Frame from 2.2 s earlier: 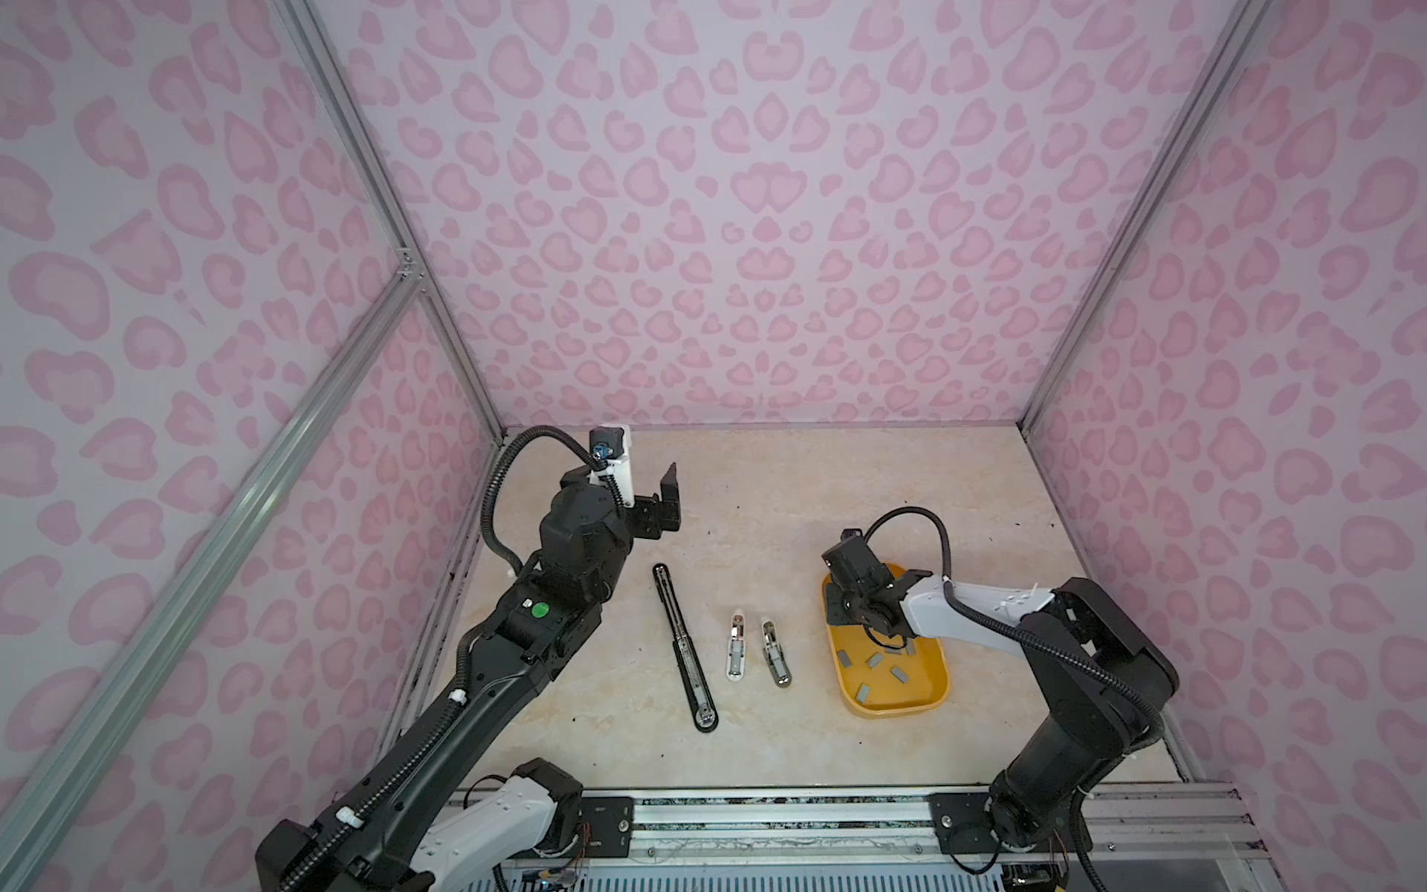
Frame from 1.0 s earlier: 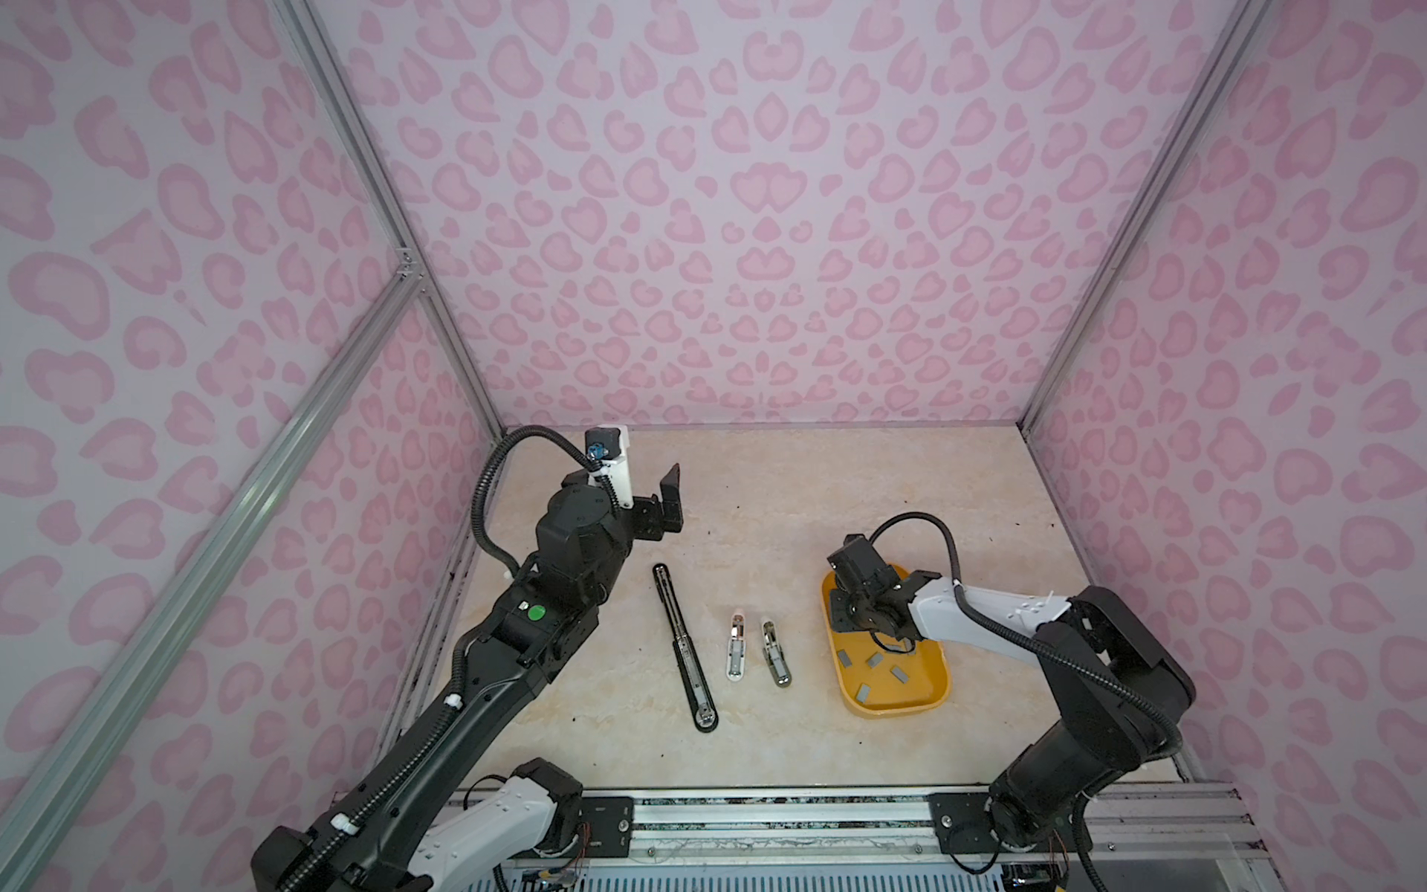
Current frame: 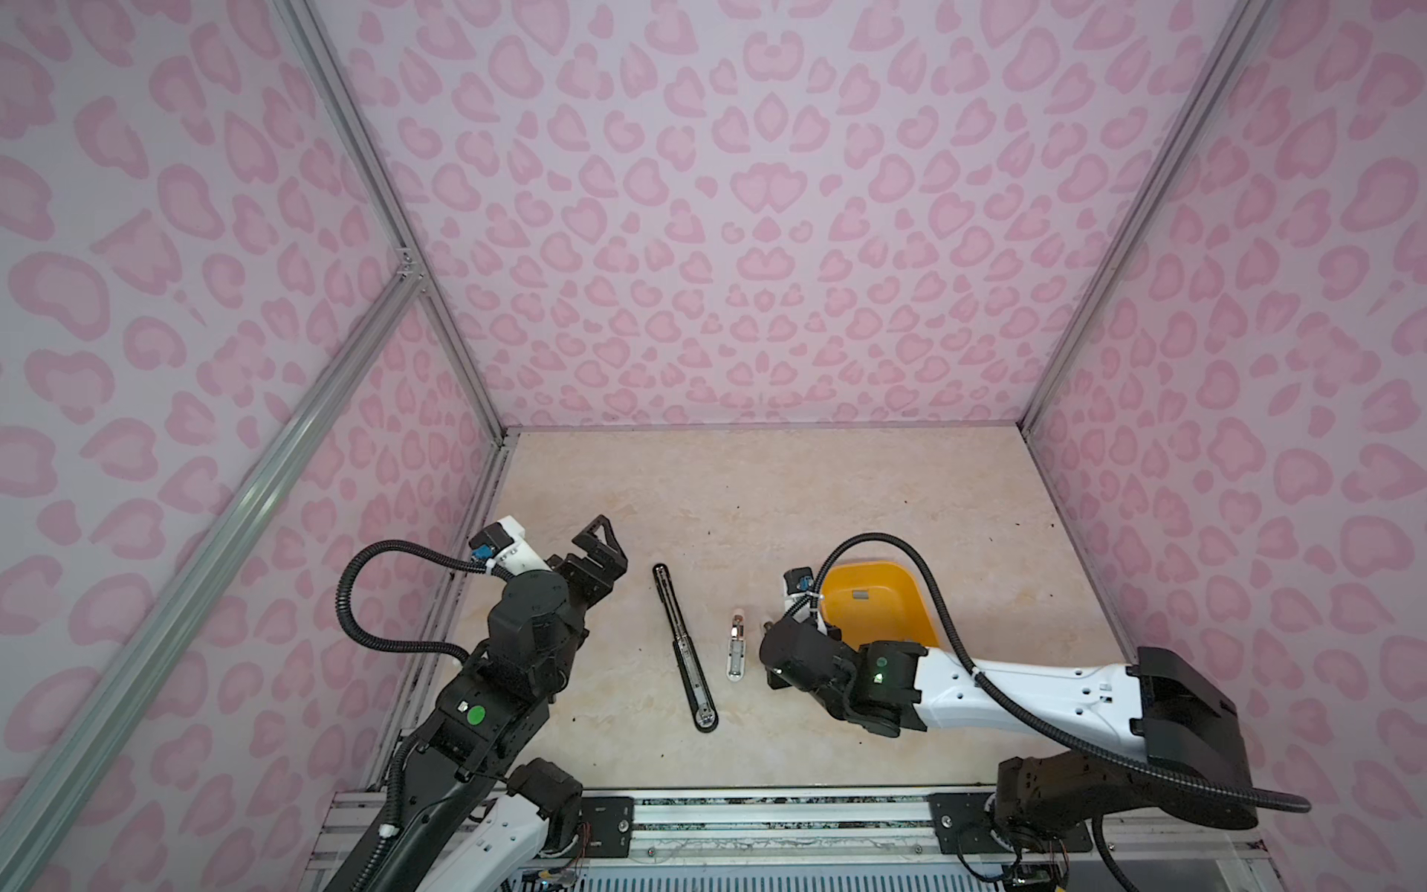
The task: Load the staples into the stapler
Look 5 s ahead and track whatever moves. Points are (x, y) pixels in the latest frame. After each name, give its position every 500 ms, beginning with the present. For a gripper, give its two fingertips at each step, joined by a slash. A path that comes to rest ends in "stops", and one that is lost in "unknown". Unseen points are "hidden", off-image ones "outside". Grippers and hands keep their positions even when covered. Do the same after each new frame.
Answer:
robot's right gripper: (774, 633)/(778, 632) (742, 641)/(747, 640) (713, 660)/(718, 659) (721, 667)/(725, 666) (739, 671)/(743, 671) (722, 650)/(727, 649) (753, 651)/(757, 649) (757, 652)/(761, 651) (752, 659)/(756, 657) (744, 649)/(748, 647) (732, 646)/(736, 644)

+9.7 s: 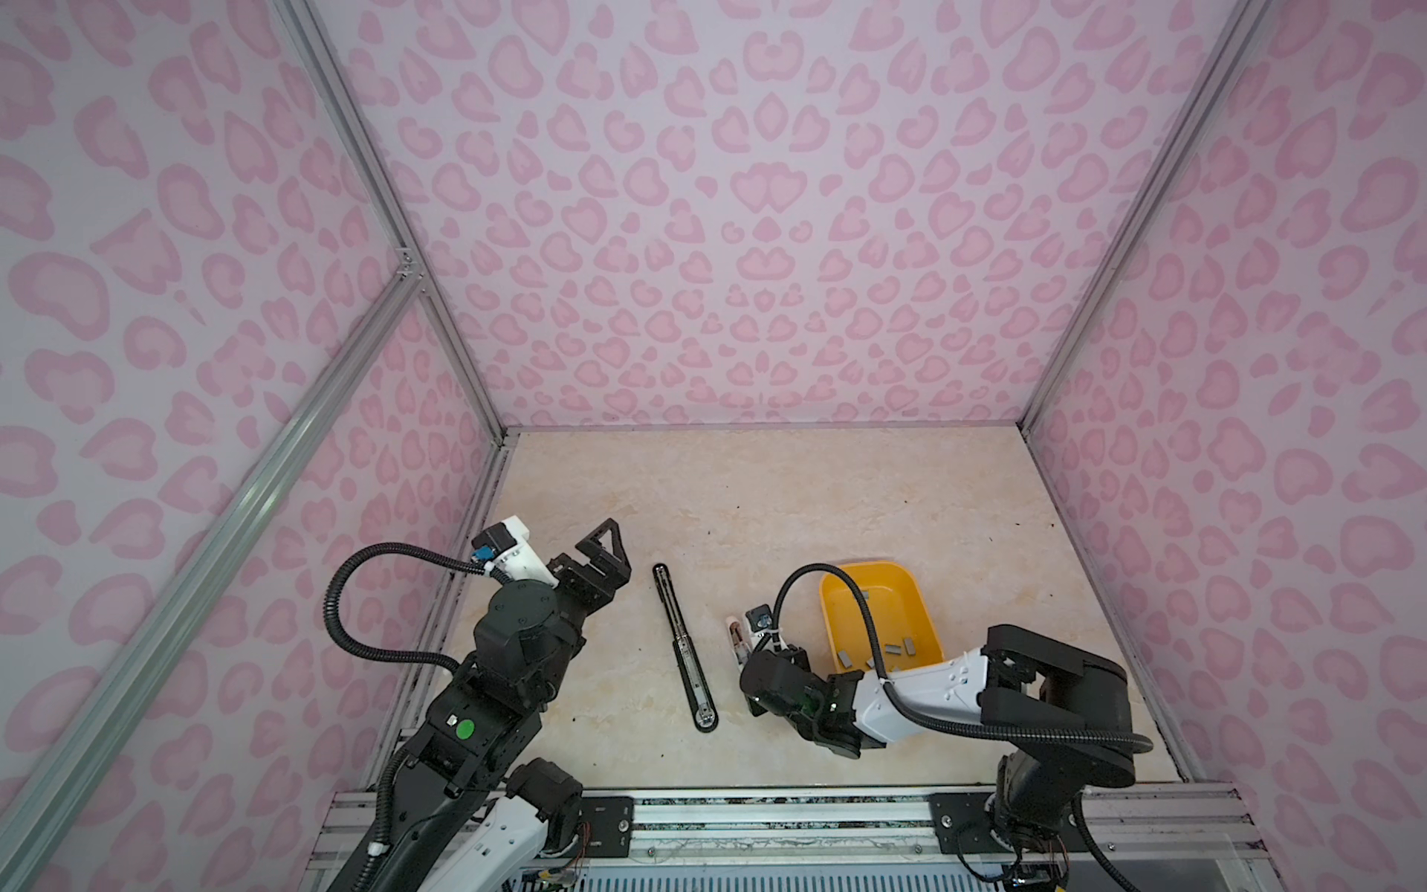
long black stapler: (685, 647) (685, 647) (685, 647) (685, 647) (685, 647) (685, 647) (677, 654) (670, 666) (685, 674) stops
robot's left gripper: (568, 553)/(614, 522) (607, 581)/(645, 550) (603, 613)/(633, 575) (614, 600)/(651, 573) (620, 606)/(661, 579) (612, 605)/(653, 579) (620, 628)/(661, 603) (621, 658)/(660, 629) (624, 666)/(662, 634) (636, 653)/(675, 622) (646, 619)/(684, 595)
robot's right gripper: (749, 658)/(755, 655) (734, 659)/(746, 653) (737, 715)/(767, 690) (736, 724)/(768, 696) (687, 748)/(716, 718) (694, 720)/(718, 700) (700, 706)/(715, 693) (704, 705)/(709, 701) (716, 707)/(721, 703) stops

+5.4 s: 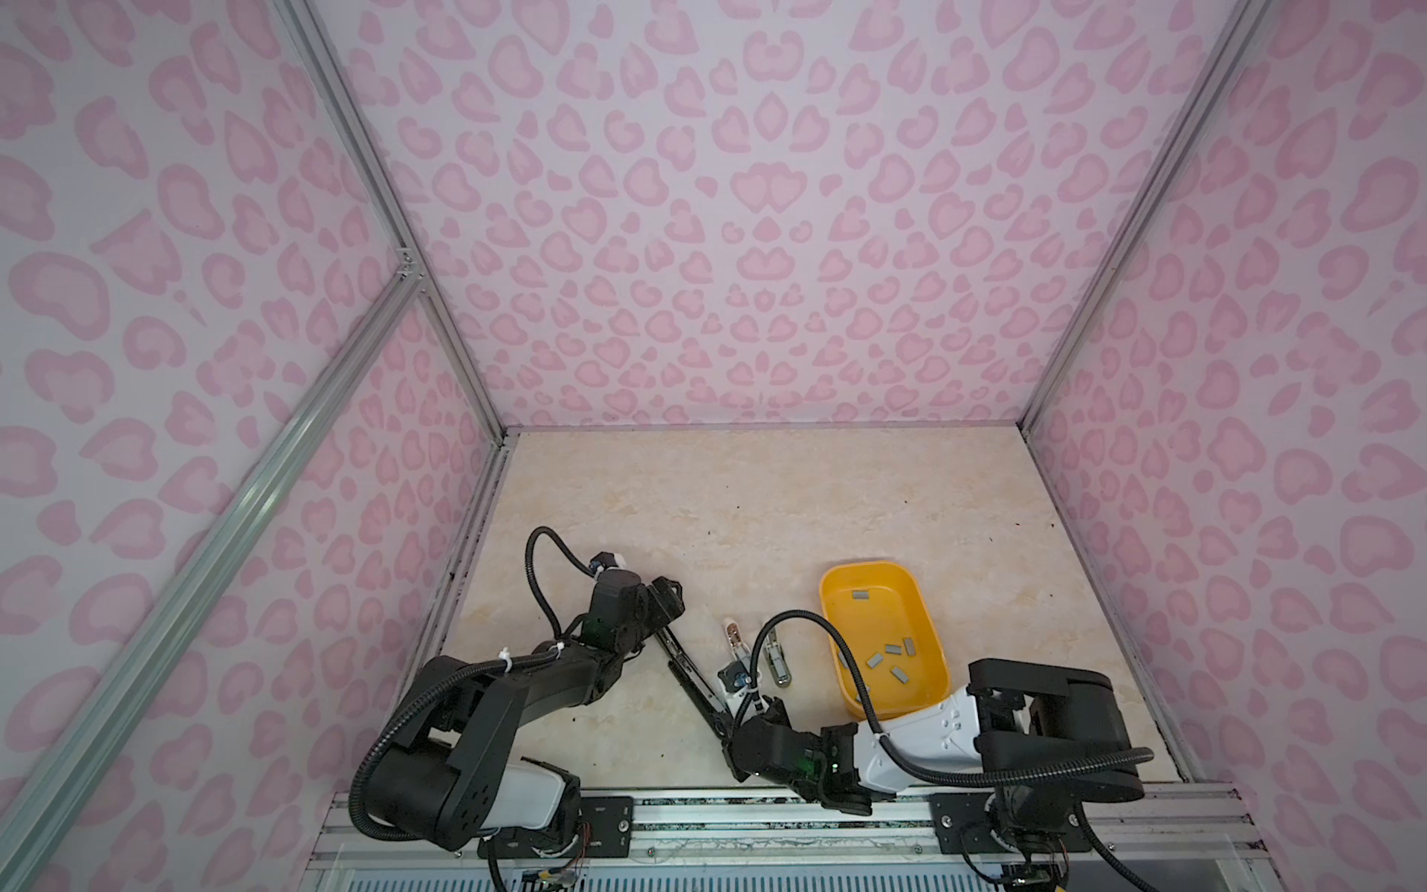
long black stapler: (693, 680) (693, 676) (700, 685) (711, 693) (719, 702) (726, 710) stops
robot's left gripper: (647, 609)/(681, 587) (660, 602)/(688, 590) (671, 604)/(696, 600) (681, 609)/(705, 612) (690, 616)/(716, 625) (702, 624)/(731, 642) (700, 626)/(739, 657) (706, 634)/(743, 670) (706, 629)/(744, 667) (675, 608)/(725, 639) (678, 617)/(728, 638)

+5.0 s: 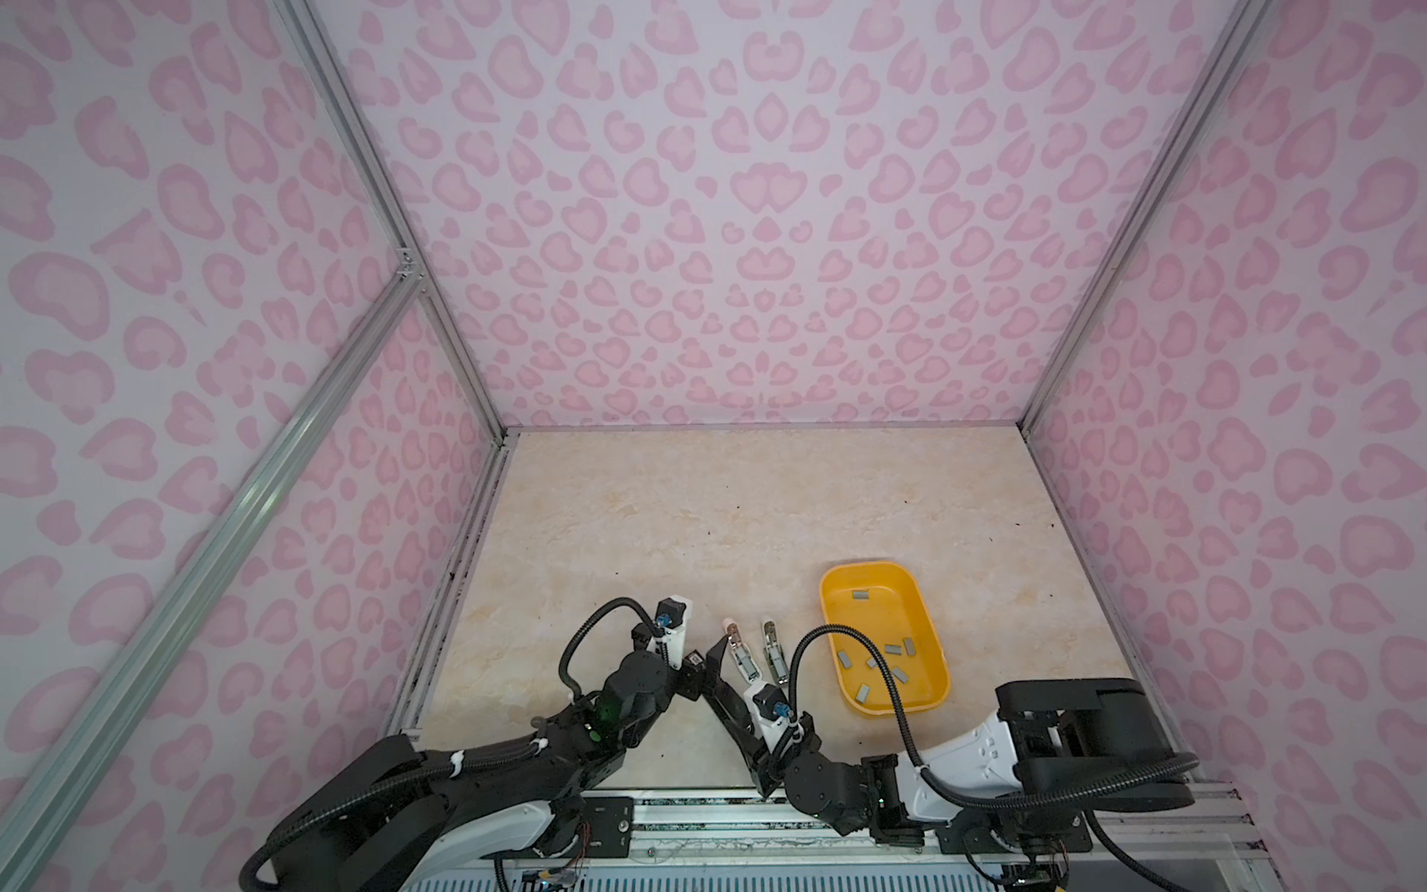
long black stapler: (731, 714) (731, 710) (727, 705) (727, 705) (729, 707) (727, 707) (725, 706) (719, 702) (710, 692) (699, 676) (689, 663)
robot's left gripper: (676, 617)/(727, 638) (669, 621)/(718, 636) (643, 615)/(689, 622) (651, 623)/(698, 634) (659, 625)/(708, 642) (656, 654)/(706, 665) (650, 642)/(700, 649) (644, 632)/(695, 637) (609, 621)/(665, 606) (606, 552)/(665, 534) (657, 555)/(712, 542)
robot's right gripper: (727, 722)/(747, 704) (734, 704)/(749, 691) (732, 699)/(747, 687) (728, 703)/(744, 691) (732, 706)/(747, 695) (731, 714)/(744, 704) (729, 723)/(750, 706) (720, 720)/(740, 704) (704, 694)/(719, 685) (688, 687)/(714, 672) (731, 709)/(762, 689)

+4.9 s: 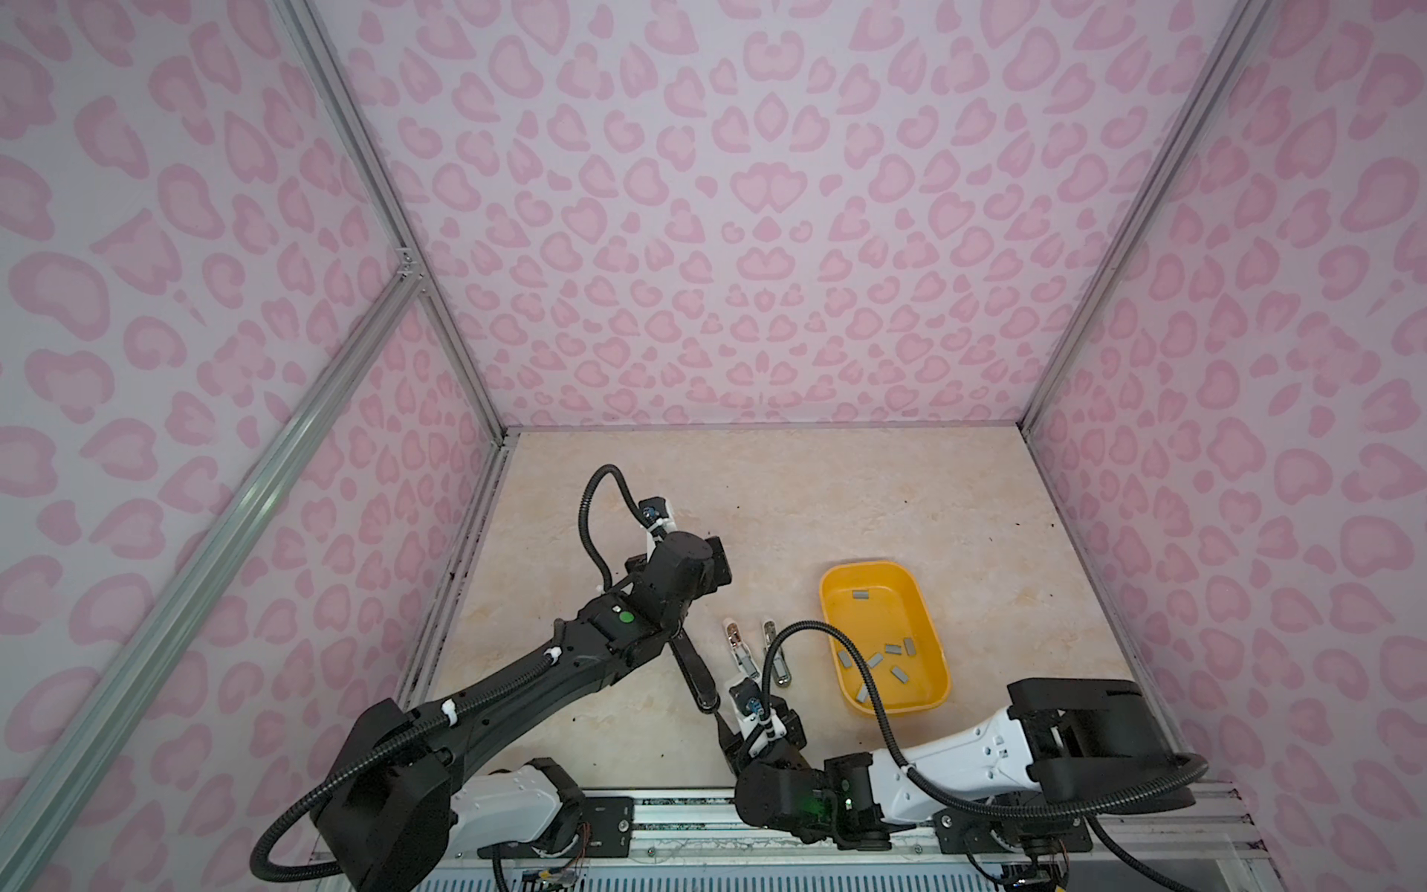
robot's left gripper: (660, 552)/(716, 539) (664, 571)/(717, 557) (665, 573)/(718, 559) (661, 576)/(714, 561) (651, 584)/(704, 568) (652, 586)/(703, 573) (664, 589)/(713, 581) (679, 596)/(718, 596) (721, 597)/(754, 610) (745, 612)/(755, 619) (751, 632)/(759, 640)
robot's right gripper: (717, 710)/(749, 689) (773, 706)/(802, 691) (759, 704)/(786, 688) (746, 689)/(775, 673) (737, 684)/(757, 672) (737, 680)/(750, 672) (737, 678)/(750, 671) (739, 677)/(751, 670) (745, 674)/(757, 667) stops

